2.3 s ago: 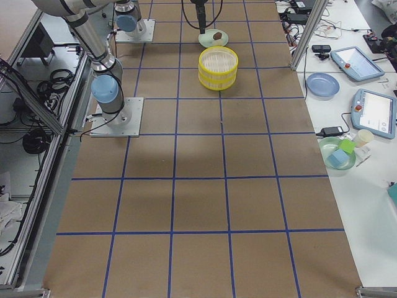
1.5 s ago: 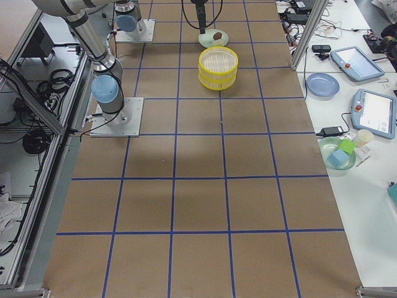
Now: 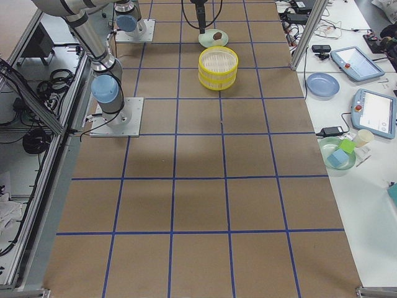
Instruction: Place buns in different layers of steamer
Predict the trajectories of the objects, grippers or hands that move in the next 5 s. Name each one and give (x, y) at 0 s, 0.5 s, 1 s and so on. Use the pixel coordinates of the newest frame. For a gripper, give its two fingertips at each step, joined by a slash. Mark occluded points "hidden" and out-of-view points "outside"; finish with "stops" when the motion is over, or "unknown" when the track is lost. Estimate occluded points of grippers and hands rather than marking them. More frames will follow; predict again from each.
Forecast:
pale cream bun: (218, 43) (218, 43) (218, 43) (218, 43) (218, 43) (218, 43) (218, 43) (218, 43) (218, 42) (223, 35) (228, 28)
robot's left gripper: outside outside/(218, 7) (218, 17)/(221, 24) (216, 31)/(221, 38) (215, 41)/(220, 47) (216, 40)/(221, 47) (216, 39)/(220, 46) (216, 40)/(219, 46) (217, 43)/(217, 44) (221, 36)/(221, 36) (228, 25)/(229, 26)

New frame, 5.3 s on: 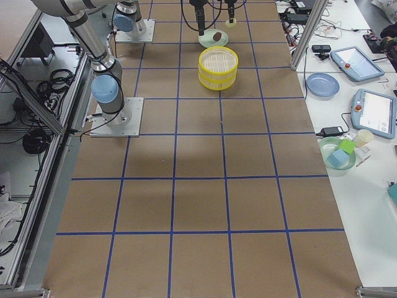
pale cream bun: (231, 23) (229, 27) (227, 30) (227, 30) hidden hidden hidden hidden hidden hidden hidden
yellow steamer layer: (218, 63) (218, 63) (218, 63) (218, 63) (219, 63) (221, 63) (223, 64) (220, 67) (217, 71) (215, 74) (214, 76)
robot's left gripper: (231, 23)/(231, 23) (229, 28)/(229, 29) (227, 31)/(227, 31) (227, 31)/(227, 31) (227, 31)/(227, 32) (227, 31)/(227, 32) (226, 32)/(226, 32) (226, 32)/(226, 33) (226, 37)/(226, 37) (227, 50)/(227, 51) (226, 62)/(226, 63)
robot's right gripper: (200, 24)/(202, 36) (200, 24)/(202, 36) (200, 25)/(202, 37) (216, 44)/(218, 56) (229, 65)/(231, 76) (225, 72)/(226, 80) (223, 72)/(223, 74) (218, 65)/(218, 66) (217, 79)/(217, 81) (214, 90)/(214, 92) (212, 92)/(212, 94)

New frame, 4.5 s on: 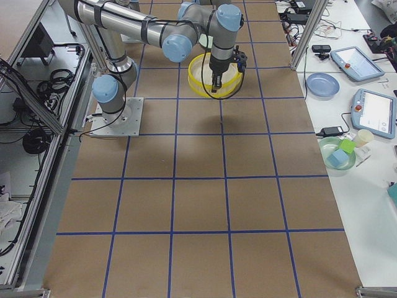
yellow steamer layer: (215, 74) (214, 76) (213, 76) (213, 76) (213, 76) (213, 76) (214, 74) (215, 71) (218, 66) (221, 64) (224, 62)
robot's left gripper: (227, 51)/(227, 51) (226, 62)/(226, 63) (223, 60)/(224, 66) (220, 59)/(222, 67) (221, 58)/(222, 65) (225, 50)/(226, 57) (224, 29)/(224, 38) (218, 22)/(219, 30) (218, 26)/(219, 34) (217, 31)/(218, 39) (217, 35)/(218, 40)
robot's right gripper: (214, 90)/(214, 92) (212, 92)/(212, 94) (211, 92)/(211, 94) (211, 92)/(211, 94) (211, 92)/(211, 94) (211, 92)/(211, 94) (211, 92)/(211, 94) (211, 90)/(211, 92) (218, 75)/(218, 76) (220, 67)/(220, 68) (222, 72)/(222, 73)

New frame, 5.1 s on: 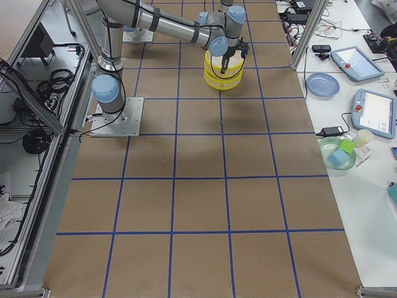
brown bun: hidden hidden hidden hidden hidden hidden hidden (223, 27) (222, 34) (220, 43) (218, 52)
robot's left gripper: (217, 36)/(218, 40) (217, 37)/(218, 39) (219, 35)/(219, 35) (223, 28)/(223, 28) (225, 25)/(225, 25) (226, 23)/(226, 23) (228, 23)/(228, 24) (225, 26)/(226, 26) (224, 33)/(224, 33) (224, 44)/(224, 44) (223, 51)/(224, 53)
robot's right gripper: (222, 72)/(222, 73) (223, 74)/(223, 75) (223, 75)/(223, 76) (224, 76)/(224, 77) (223, 76)/(223, 78) (224, 65)/(224, 74) (216, 44)/(215, 55) (210, 31)/(210, 42) (209, 30)/(209, 41) (214, 28)/(213, 40) (217, 27)/(216, 40)

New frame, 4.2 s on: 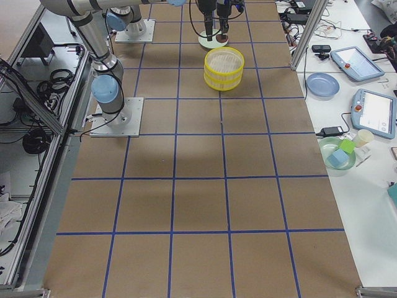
brown bun: (221, 38) (219, 47) (218, 56) (217, 61) stops
robot's left gripper: (223, 38)/(224, 38) (224, 48)/(224, 48) (222, 51)/(224, 56) (223, 48)/(226, 56) (225, 36)/(227, 43) (225, 10)/(226, 16) outside outside outside outside outside
robot's right gripper: (210, 29)/(210, 41) (217, 26)/(216, 40) stops

